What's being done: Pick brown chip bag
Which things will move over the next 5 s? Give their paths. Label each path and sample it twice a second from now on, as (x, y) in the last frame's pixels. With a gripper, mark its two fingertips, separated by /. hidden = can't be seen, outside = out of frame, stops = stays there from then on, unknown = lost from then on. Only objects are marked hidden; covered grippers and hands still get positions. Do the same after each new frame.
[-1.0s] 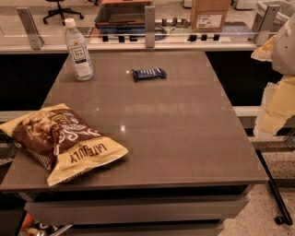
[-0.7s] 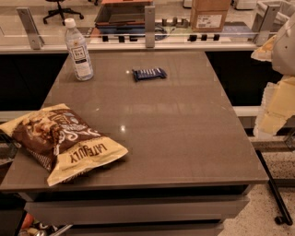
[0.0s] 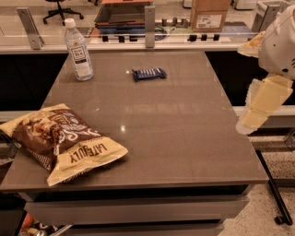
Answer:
brown chip bag: (61, 142) (61, 142) (61, 142) (61, 142) (61, 142) (61, 142) (61, 142) (61, 142) (59, 143) (56, 140) (52, 137)
robot gripper with yellow fingers: (239, 51)/(242, 131) (208, 58)/(204, 135) (177, 65)/(165, 139) (151, 76)/(140, 148) (126, 85)/(112, 161) (109, 91)/(90, 171) (106, 90)/(88, 169) (91, 101)/(73, 178) (77, 115)/(59, 192) (70, 120)/(53, 189) (63, 125)/(48, 186)

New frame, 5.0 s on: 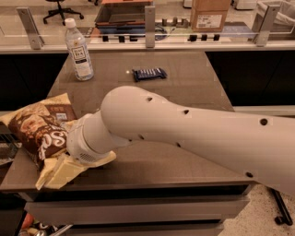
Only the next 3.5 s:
brown chip bag: (52, 137) (50, 133) (49, 131) (49, 127) (51, 121) (52, 110) (54, 94) (54, 83)
robot gripper with yellow fingers: (63, 125)/(48, 186) (58, 127)/(47, 173) (56, 127)/(47, 166) (57, 124)/(49, 158) (62, 116)/(56, 143) (68, 103)/(60, 131) (73, 87)/(64, 115) (76, 76)/(65, 105)

